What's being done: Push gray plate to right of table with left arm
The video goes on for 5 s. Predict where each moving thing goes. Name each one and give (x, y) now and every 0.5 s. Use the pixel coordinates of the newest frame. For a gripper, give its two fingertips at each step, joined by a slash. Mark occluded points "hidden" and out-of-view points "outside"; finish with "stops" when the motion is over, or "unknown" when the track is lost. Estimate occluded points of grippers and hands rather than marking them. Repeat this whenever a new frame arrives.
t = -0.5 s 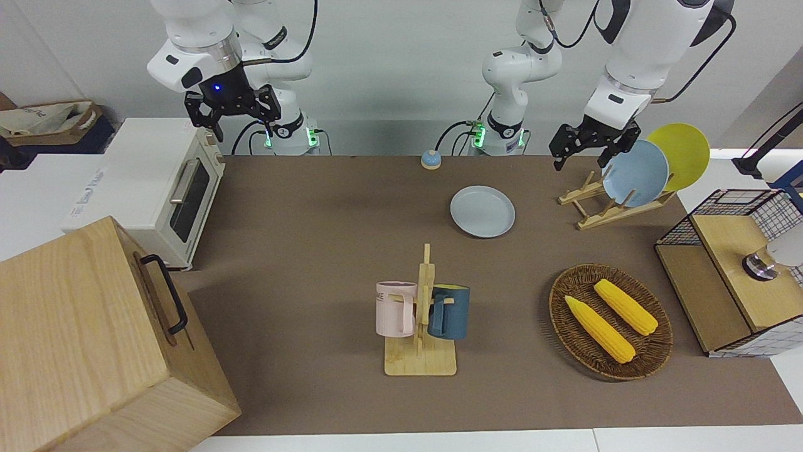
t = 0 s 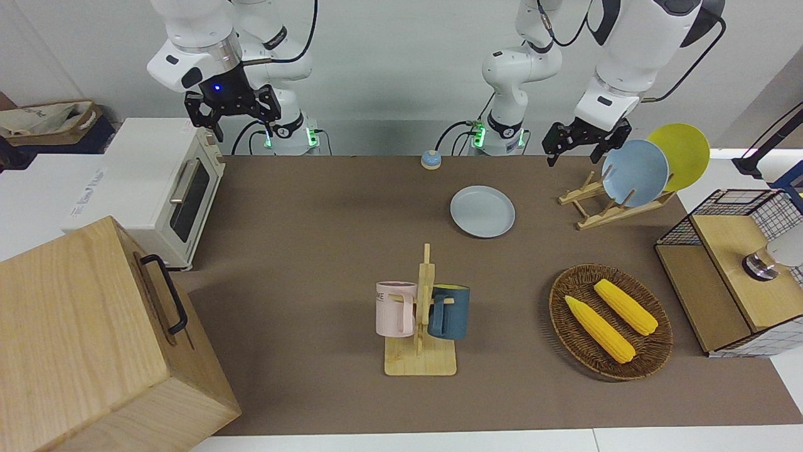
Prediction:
gray plate: (482, 211) (482, 211) (482, 211) (482, 211) (482, 211) (482, 211) (482, 211) (481, 216) (481, 216) (434, 222) (414, 221)
robot's left gripper: (551, 163)/(591, 160) (541, 162)/(579, 158) (527, 182)/(560, 177) (514, 198)/(544, 194) (504, 207)/(534, 204) (500, 216)/(525, 213) (509, 217)/(511, 217) (509, 217)/(510, 217) (489, 219)/(490, 219) (458, 216)/(460, 216) (424, 215)/(425, 215)

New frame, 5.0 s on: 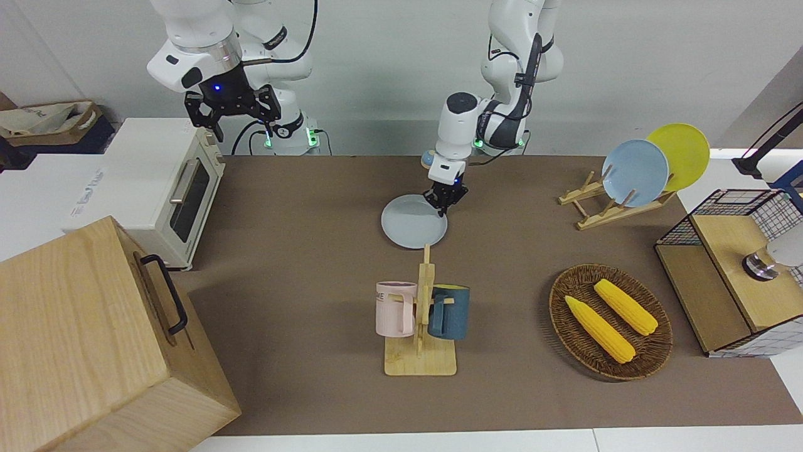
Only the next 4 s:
gray plate: (414, 221) (399, 223) (385, 226) (375, 227) stops
robot's left gripper: (424, 215)/(425, 215) (408, 219)/(411, 218) (397, 224)/(420, 216) (399, 225)/(427, 215) (431, 207)/(463, 200) (486, 198)/(522, 191) (541, 176)/(581, 174) (552, 164)/(592, 161) (554, 165)/(595, 162)

